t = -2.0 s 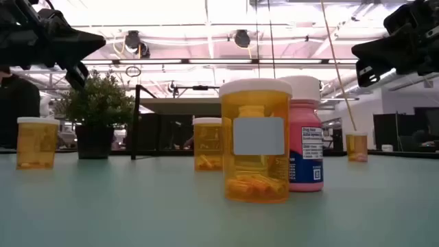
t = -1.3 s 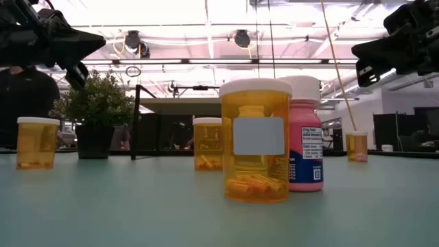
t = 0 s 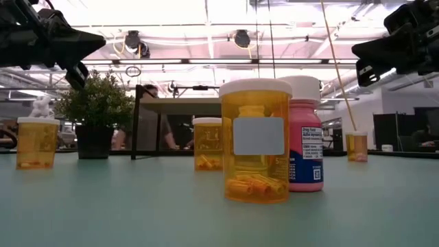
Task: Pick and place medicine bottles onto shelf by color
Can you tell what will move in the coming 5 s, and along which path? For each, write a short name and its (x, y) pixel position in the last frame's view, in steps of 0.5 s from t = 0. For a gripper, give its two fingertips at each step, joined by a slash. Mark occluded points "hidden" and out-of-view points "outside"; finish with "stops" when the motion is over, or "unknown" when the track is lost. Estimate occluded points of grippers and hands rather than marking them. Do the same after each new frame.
white medicine bottle: (251, 140) (251, 140) (251, 140) (251, 140) (251, 140) (251, 140) (251, 140) (251, 140) (251, 140) (251, 140) (264, 130)
left gripper: (106, 40)/(105, 43) (106, 40)/(105, 43) (106, 35)/(105, 38) (106, 23)/(106, 25) (101, 34)/(101, 37) (121, 31)/(121, 34) (130, 28)/(129, 32) (136, 61)/(134, 64) (138, 64)/(134, 74) (136, 64)/(134, 74) (142, 57)/(138, 67)
right gripper: (352, 48)/(353, 51) (351, 13)/(352, 16) (346, 9)/(346, 13) (342, 21)/(343, 23) (329, 48)/(329, 51) (305, 39)/(307, 43) (298, 30)/(300, 34) (253, 56)/(261, 70) (231, 95)/(250, 106) (243, 124)/(261, 128) (257, 113)/(273, 117)

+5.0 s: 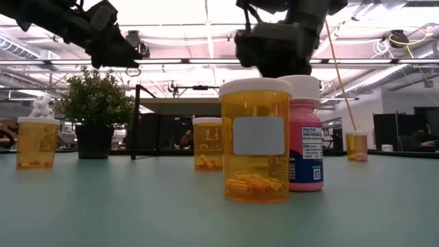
white medicine bottle: (264, 130) (265, 113) (267, 96) (268, 85) hidden hidden hidden hidden hidden hidden hidden
left gripper: (142, 57)/(138, 67) (148, 53)/(142, 64) (153, 49)/(147, 62) (158, 46)/(151, 60) (163, 43)/(156, 58) (168, 39)/(161, 56) (172, 34)/(167, 48) (177, 29)/(174, 41) (186, 11)/(187, 21) (198, 0)/(201, 7) (206, 0)/(206, 6)
right gripper: (257, 113)/(273, 117) (259, 100)/(272, 103) (262, 87)/(271, 89) (264, 80)/(270, 81) (264, 81)/(270, 82) (271, 77)/(278, 80) (307, 55)/(319, 64) (342, 33)/(359, 47) outside outside outside

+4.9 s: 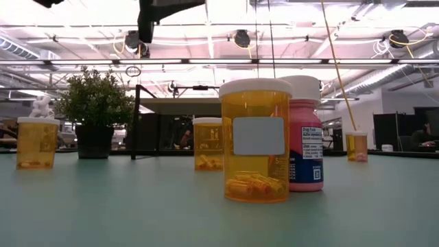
left gripper: (204, 0)/(205, 1) (213, 0)/(211, 24) (219, 5)/(214, 30) (222, 8)/(216, 34) (221, 3)/(215, 29) (221, 3)/(215, 29) (222, 7)/(217, 31) (224, 3)/(219, 27) (222, 7)/(216, 31) (219, 12)/(213, 36) (219, 22)/(212, 43)

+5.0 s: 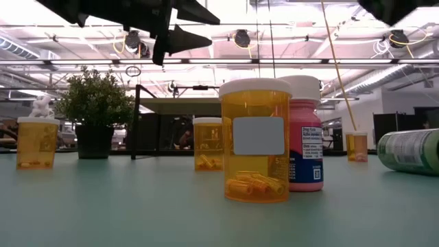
green caffeine bottle: (421, 152) (401, 152) (396, 153) (389, 152) (387, 152) (389, 145) (347, 111) (305, 77) (292, 51) (292, 36) (285, 28)
left gripper: (219, 22)/(212, 43) (215, 37)/(206, 57) (213, 40)/(205, 61) (214, 39)/(205, 59) (214, 38)/(205, 58) (219, 38)/(210, 57) (242, 28)/(234, 54) (266, 18)/(257, 51) (281, 17)/(271, 44) (287, 7)/(277, 34) (284, 5)/(272, 48)
right gripper: outside (386, 137)/(438, 137) (379, 148)/(438, 154) (349, 106)/(385, 107) (347, 93)/(359, 92) (376, 140)/(408, 142) (340, 112)/(361, 116) (304, 84)/(315, 90) (289, 67)/(297, 60) (288, 57)/(295, 42) (281, 48)/(286, 29)

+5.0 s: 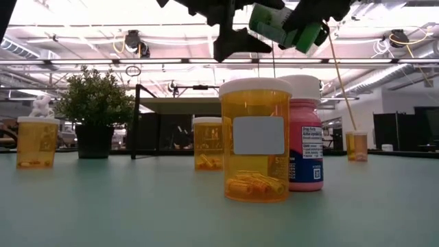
green caffeine bottle: (285, 27) (289, 22) (293, 24) (300, 31) (306, 33) (301, 32) (294, 24) (293, 25) (289, 25) (284, 28) (273, 10)
left gripper: (284, 5)/(272, 49) (290, 7)/(280, 35) (294, 4)/(284, 32) (294, 0)/(281, 38) (295, 1)/(278, 42) (294, 4)/(279, 41) (295, 0)/(285, 27) (296, 0)/(286, 21) (296, 2)/(285, 29) (292, 8)/(282, 32) (282, 4)/(274, 12)
right gripper: (281, 47)/(285, 28) (283, 43)/(287, 24) (286, 47)/(290, 29) (293, 54)/(299, 38) (300, 56)/(309, 38) (295, 54)/(302, 36) (287, 47)/(293, 28) (286, 48)/(292, 30) (283, 47)/(286, 30) (292, 42)/(281, 26) outside

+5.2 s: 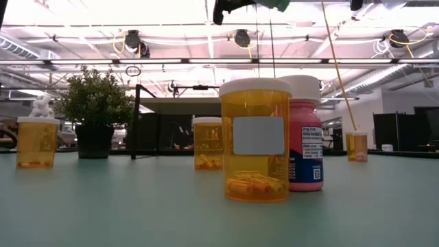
green caffeine bottle: (268, 0) hidden hidden hidden (279, 14) (280, 44) (282, 82) (279, 84) stops
left gripper: (279, 0)/(270, 2) outside outside outside (228, 0)/(220, 14) (221, 10)/(211, 27) (213, 23)/(200, 43) (214, 23)/(201, 43) (214, 24)/(201, 42) (207, 24)/(195, 40) (182, 19)/(170, 36)
right gripper: outside outside outside outside (280, 0)/(287, 7) (279, 33)/(286, 38) (278, 75)/(285, 76) (275, 76)/(283, 77) (272, 76)/(281, 77) (271, 71)/(280, 74) (270, 47)/(278, 55)

